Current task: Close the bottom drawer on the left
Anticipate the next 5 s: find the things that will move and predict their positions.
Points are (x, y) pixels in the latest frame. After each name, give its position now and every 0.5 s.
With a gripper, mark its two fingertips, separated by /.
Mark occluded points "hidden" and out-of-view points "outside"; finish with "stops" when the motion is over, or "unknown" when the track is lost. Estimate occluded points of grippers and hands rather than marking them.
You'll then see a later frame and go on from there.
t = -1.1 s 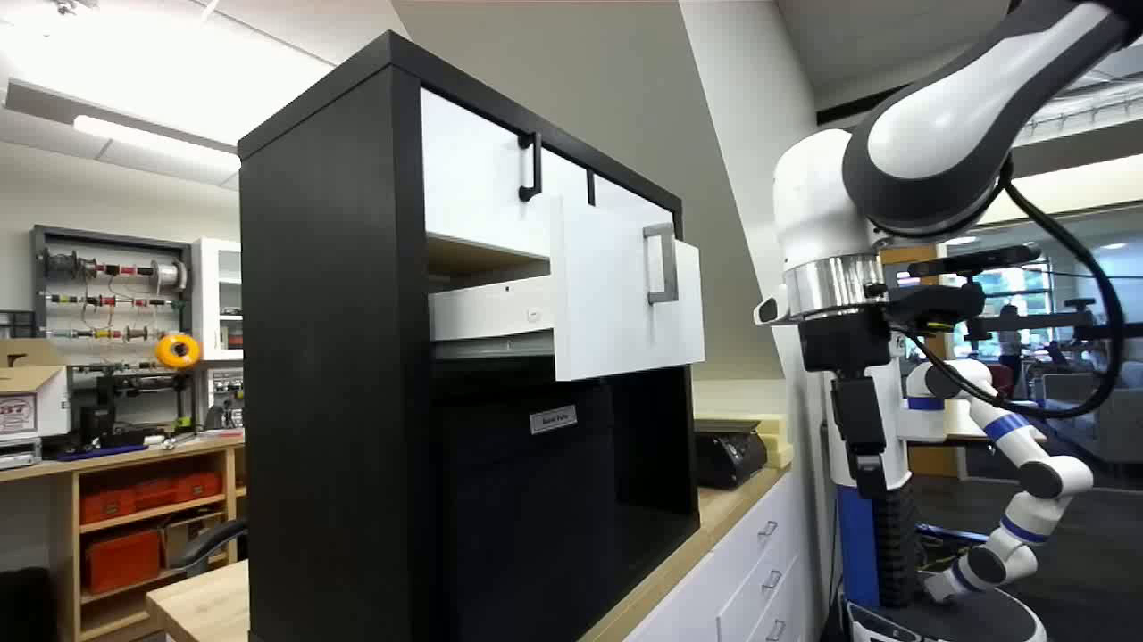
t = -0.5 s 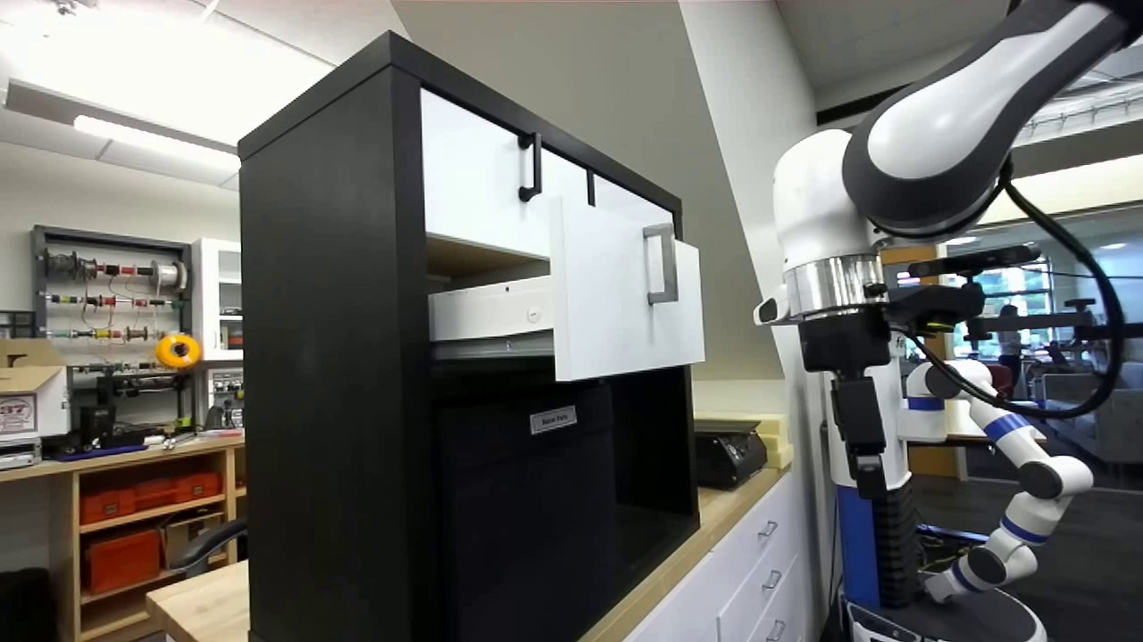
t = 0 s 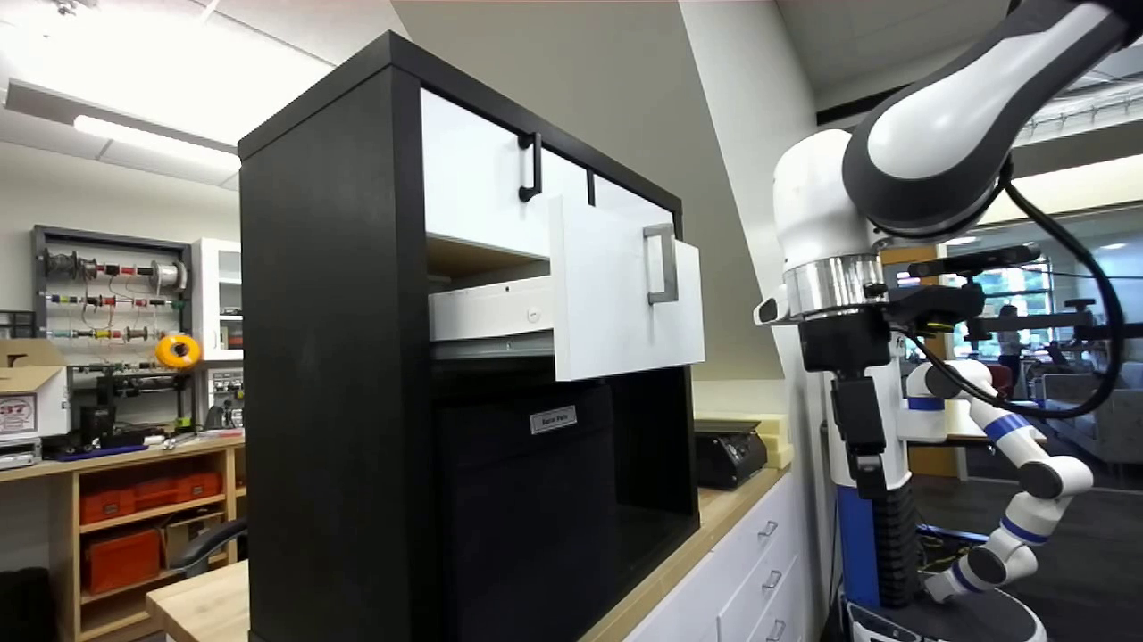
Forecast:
gripper: (861, 479)/(872, 498) (861, 484)/(874, 505) (843, 488)/(850, 513) (815, 455)/(806, 480) (811, 383)/(794, 399) (799, 316)/(774, 321) (755, 279)/(723, 274) (718, 254)/(685, 244) (699, 267)/(667, 261) (678, 282)/(661, 281) (670, 282)/(665, 282)

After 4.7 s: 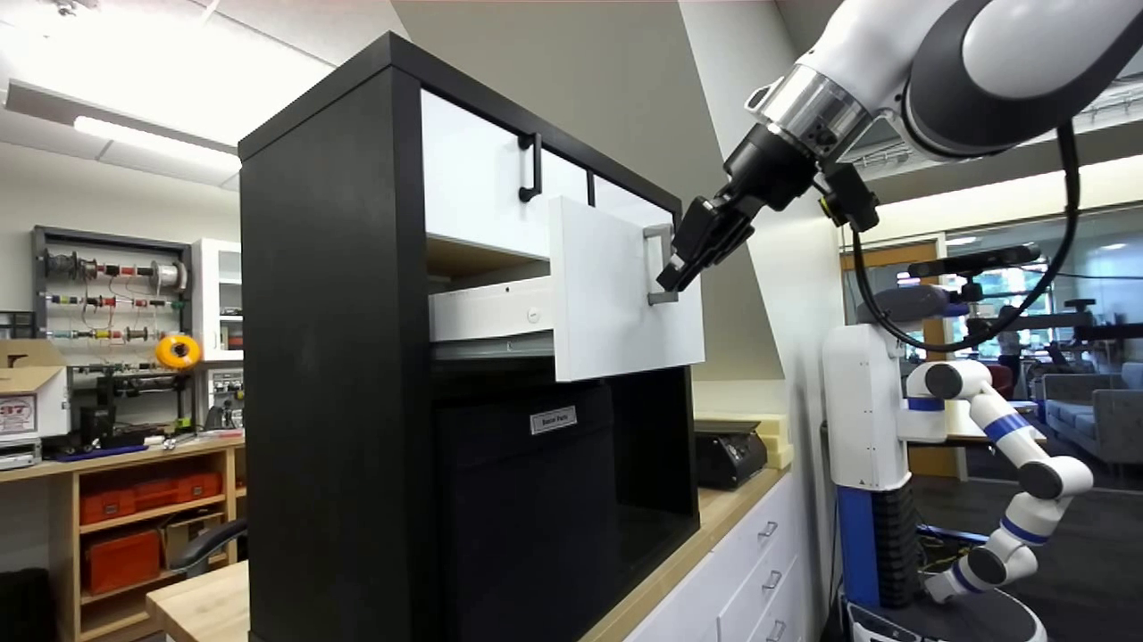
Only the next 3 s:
white drawer with gray handle: (589, 296) (570, 300) (551, 303) (531, 307) (513, 310) stops
gripper: (674, 284)/(662, 283) (668, 283)/(663, 283) (624, 289)/(619, 290) (571, 296)/(566, 297) (544, 302)/(539, 303) (553, 318)/(536, 322) (585, 304)/(552, 316)

